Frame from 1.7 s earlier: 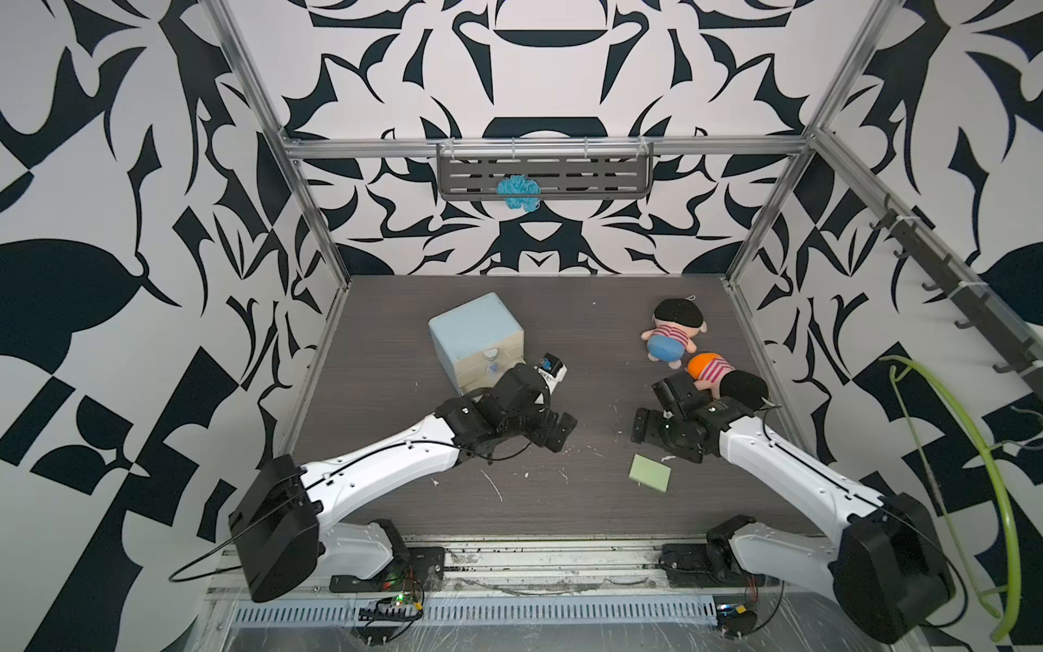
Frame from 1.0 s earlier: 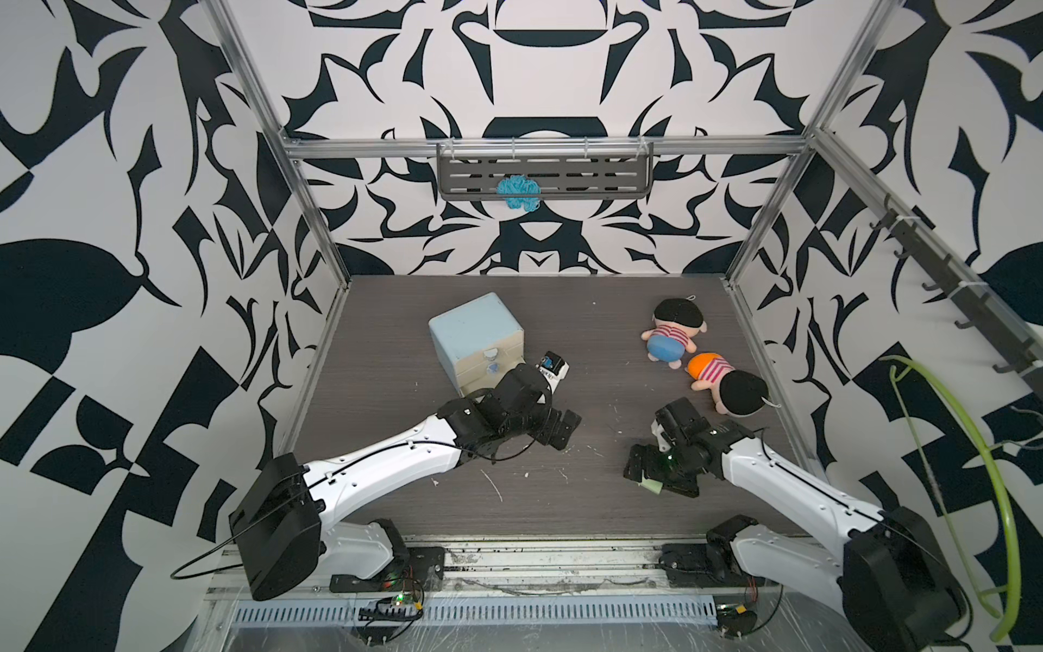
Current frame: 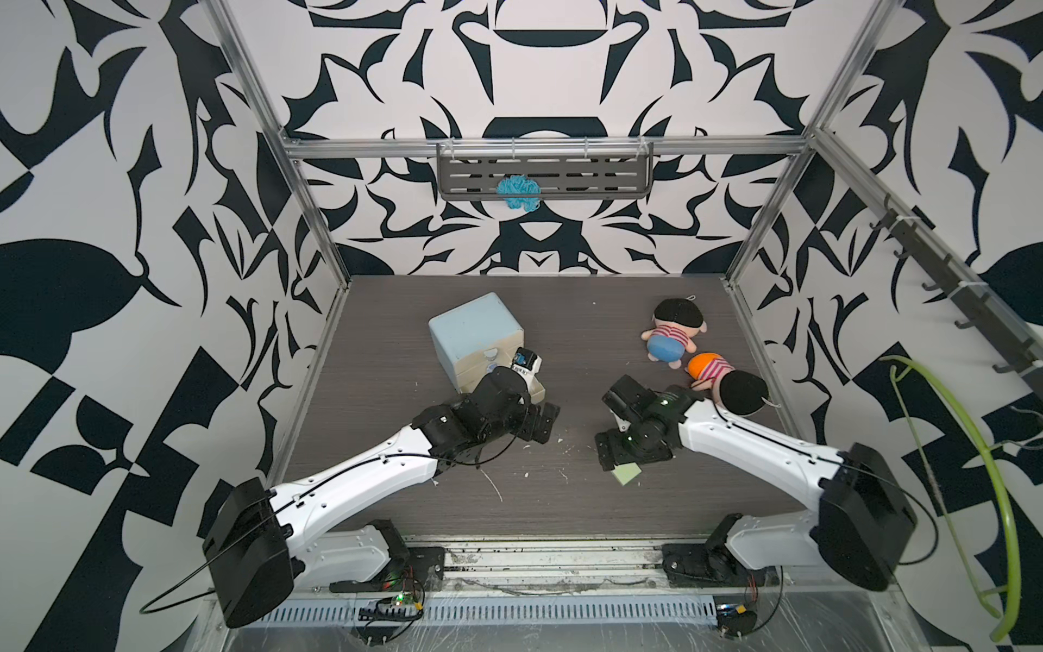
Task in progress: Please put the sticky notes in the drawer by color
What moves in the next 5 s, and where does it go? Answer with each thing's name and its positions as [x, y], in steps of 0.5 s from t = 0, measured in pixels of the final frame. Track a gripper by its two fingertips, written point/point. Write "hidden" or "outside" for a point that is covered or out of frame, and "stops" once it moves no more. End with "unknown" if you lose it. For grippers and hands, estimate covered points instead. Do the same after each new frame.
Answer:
green sticky note pad: [623, 468] [623, 468] [623, 468] [624, 467] [621, 456] [613, 430] [607, 420] [600, 414] [578, 408] [536, 395] [504, 391]
left gripper: [548, 403]/[561, 409] [521, 401]/[536, 406] [510, 401]/[526, 404] [511, 402]/[527, 406] [534, 411]/[548, 416] [588, 427]/[598, 438] [598, 420]/[607, 430] [598, 418]/[603, 424] [572, 414]/[577, 419] [528, 400]/[533, 405] [496, 393]/[502, 398]
right gripper: [603, 468]/[596, 438] [598, 465]/[588, 438] [601, 463]/[592, 442] [607, 461]/[605, 451] [606, 447]/[611, 443] [603, 419]/[608, 417] [598, 410]/[603, 407] [597, 405]/[603, 395] [601, 395]/[610, 382] stops

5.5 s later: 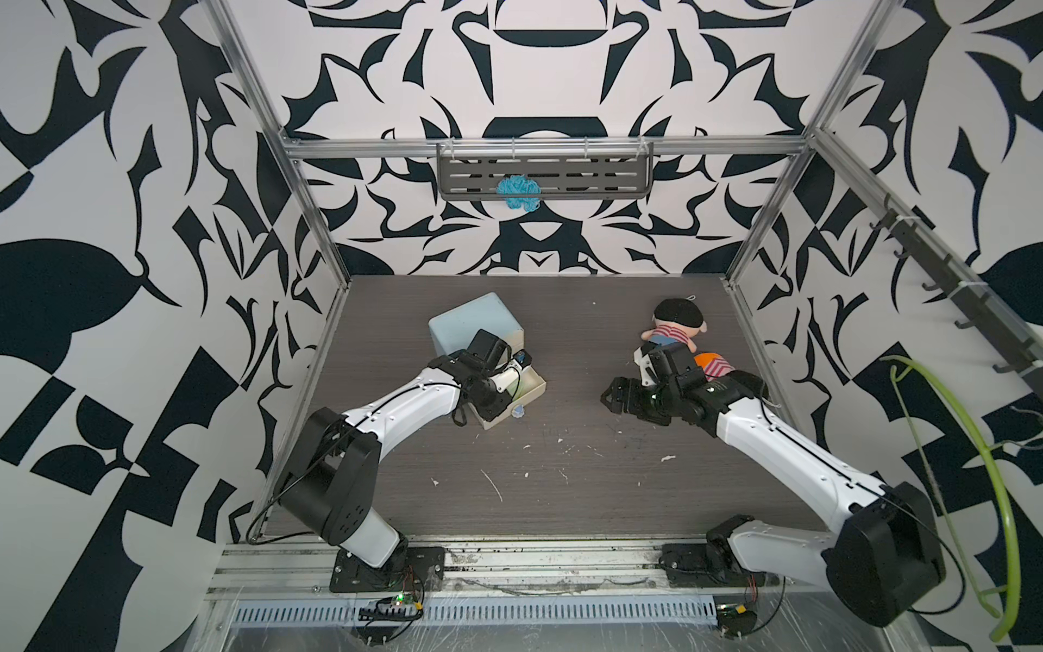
cream drawer with blue pull: [504, 393] [504, 393] [504, 393] [504, 393] [504, 393] [500, 389] [492, 382] [485, 374] stops
left gripper: [504, 391]/[508, 396] [502, 390]/[508, 396] [496, 385]/[505, 392] [470, 358]/[479, 369] [433, 319]/[442, 336] [437, 326]/[446, 341] [437, 336]/[445, 350] [437, 346]/[444, 359] [436, 348]/[444, 369] [431, 367]/[442, 394] [432, 376]/[443, 396]
right gripper: [601, 403]/[611, 386] [603, 403]/[613, 386] [604, 404]/[614, 388] [573, 419]/[582, 406] [525, 442]/[535, 434] [514, 423]/[520, 416] [502, 411]/[508, 404] [490, 399]/[495, 392] [507, 402]/[506, 388] [578, 397]/[575, 368] [624, 400]/[624, 374]

